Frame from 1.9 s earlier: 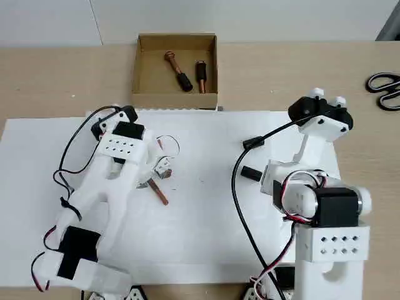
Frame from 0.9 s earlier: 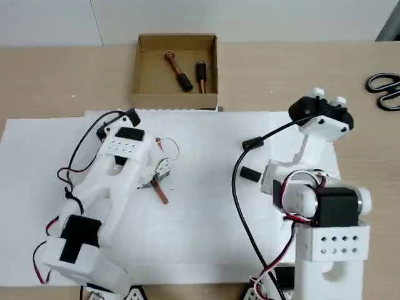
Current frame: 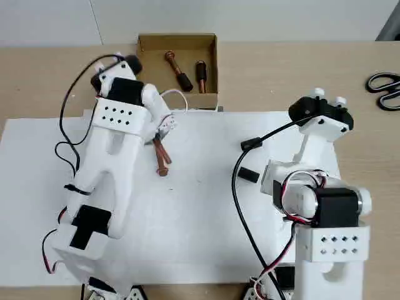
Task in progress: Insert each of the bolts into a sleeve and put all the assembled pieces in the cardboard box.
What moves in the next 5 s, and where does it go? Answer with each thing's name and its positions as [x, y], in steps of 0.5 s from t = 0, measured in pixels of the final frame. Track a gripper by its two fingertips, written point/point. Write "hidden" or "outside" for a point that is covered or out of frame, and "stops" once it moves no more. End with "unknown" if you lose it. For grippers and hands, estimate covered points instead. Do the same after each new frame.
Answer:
copper bolt: [159, 144] [129, 135] [104, 137] [105, 162] [121, 172] [146, 180] [158, 187] [163, 199] [164, 206] [168, 208] hidden
black sleeve: hidden hidden hidden hidden [180, 205] [174, 207] [173, 209] [173, 210] [173, 211] [170, 211] hidden
left gripper: [152, 143]/[159, 138] [120, 131]/[131, 125] [95, 129]/[107, 123] [95, 156]/[108, 148] [111, 168]/[124, 160] [135, 174]/[149, 169] [148, 180]/[163, 178] [156, 195]/[171, 193] [158, 202]/[174, 200] [161, 202]/[180, 217] [135, 195]/[151, 205]
right gripper: [274, 181]/[287, 177] [266, 186]/[280, 181] [254, 191]/[268, 186] [219, 200]/[232, 193] [185, 208]/[198, 199] [166, 213]/[181, 200] [165, 215]/[179, 200] [166, 216]/[179, 201] [166, 217]/[179, 202] [164, 216]/[177, 202] [180, 204]/[193, 192]

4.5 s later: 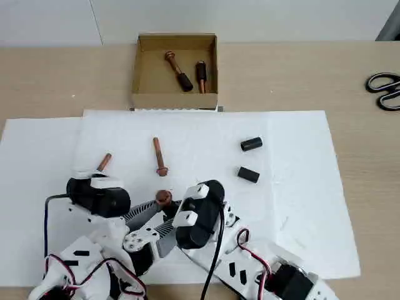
copper bolt with black sleeve on tip: [179, 71] [179, 71] [179, 71] [179, 71] [179, 71] [179, 71] [179, 71] [157, 73] [143, 74] stops
left gripper: [161, 202]/[180, 217] [135, 195]/[151, 205] [110, 189]/[122, 193] [91, 184]/[99, 183] [96, 184]/[105, 184] [99, 188]/[108, 188] stops
right gripper: [164, 216]/[177, 202] [180, 204]/[193, 192] [195, 191]/[208, 181] [204, 170]/[217, 163] [188, 119]/[200, 113] [183, 83]/[195, 78] [181, 71]/[194, 66] [178, 72]/[200, 63] [180, 76]/[205, 66] [185, 83]/[207, 75] [196, 108]/[215, 98]

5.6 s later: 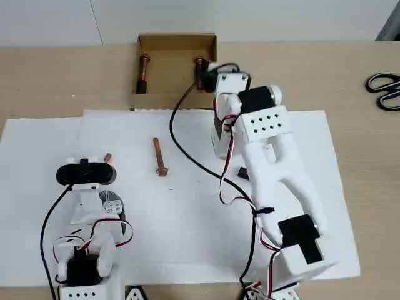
left gripper: [100, 190]/[109, 191] [100, 190]/[109, 191] [100, 190]/[109, 191] [100, 190]/[109, 191] [100, 182]/[109, 182] [100, 174]/[108, 174] [99, 166]/[107, 166] [95, 165]/[106, 166] [93, 171]/[111, 171] [82, 168]/[102, 171] [79, 170]/[98, 174]
right gripper: [225, 152]/[241, 137] [236, 175]/[248, 157] [245, 180]/[252, 162] [247, 183]/[253, 168] [251, 180]/[257, 166] [254, 177]/[262, 164] [258, 174]/[266, 162] [266, 197]/[275, 185] [276, 198]/[286, 187] [288, 196]/[298, 186] [288, 196]/[298, 186]

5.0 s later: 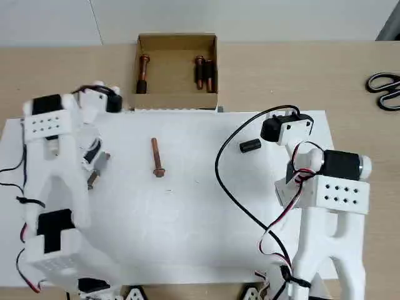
copper bolt: [96, 172] [96, 172] [96, 172] [97, 172] [96, 169] [107, 151] [112, 141] [106, 144] [115, 171] [115, 171] hidden
left gripper: [79, 170]/[98, 174] [73, 170]/[91, 175] [77, 173]/[93, 178] [84, 177]/[96, 182] [86, 176]/[96, 181] [100, 156]/[110, 158] [110, 147]/[118, 144] [111, 152]/[115, 143] [122, 151]/[150, 112] [118, 179]/[160, 156] [96, 188]/[141, 187]

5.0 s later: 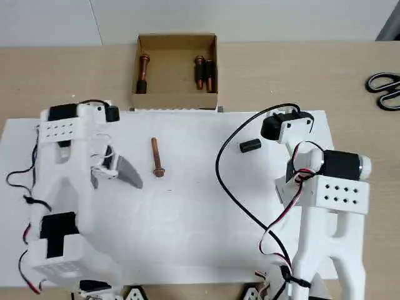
copper bolt: hidden [115, 171] [115, 171] [115, 171] [115, 171] [115, 171] [121, 169] hidden [132, 139] [137, 160] [139, 168]
black sleeve: hidden hidden hidden hidden hidden hidden hidden [284, 180] [286, 189] [269, 194] [216, 199]
left gripper: [96, 188]/[141, 187] [81, 172]/[106, 177] [78, 156]/[84, 167] [95, 158]/[97, 173] [112, 163]/[112, 177] [119, 168]/[119, 180] [127, 166]/[127, 176] [127, 152]/[130, 161] [130, 128]/[143, 131] [127, 145]/[141, 142] [127, 158]/[141, 153]
right gripper: [288, 194]/[298, 184] [288, 194]/[298, 184] [288, 194]/[298, 184] [288, 194]/[298, 184] [288, 194]/[298, 184] [288, 194]/[298, 184] [284, 194]/[294, 184] [279, 192]/[291, 184] [278, 196]/[292, 191] [262, 191]/[276, 186] [209, 205]/[223, 196]

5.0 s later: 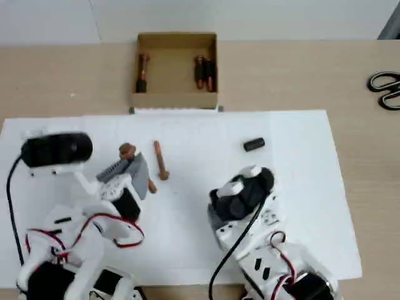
copper bolt: [139, 168] [162, 185] [172, 187] [176, 185] [180, 191] [184, 198] [189, 201] [196, 198] [207, 191] [223, 178] hidden
black sleeve: [216, 199] [195, 208] [191, 210] [191, 210] [191, 211] [192, 213] [194, 211] [199, 204] [208, 194] [223, 181] hidden
left gripper: [127, 158]/[141, 153] [151, 174]/[166, 171] [161, 175]/[176, 172] [164, 174]/[179, 170] [168, 181]/[184, 179] [173, 190]/[188, 191] [171, 193]/[185, 195] [161, 188]/[170, 190] [143, 182]/[150, 183] [115, 179]/[123, 179] [117, 184]/[126, 184]
right gripper: [209, 205]/[223, 196] [188, 215]/[202, 204] [184, 217]/[198, 205] [184, 217]/[198, 205] [184, 218]/[199, 206] [185, 219]/[199, 206] [186, 216]/[201, 204] [190, 207]/[205, 197] [198, 195]/[214, 187] [206, 161]/[221, 155] [187, 110]/[201, 105]

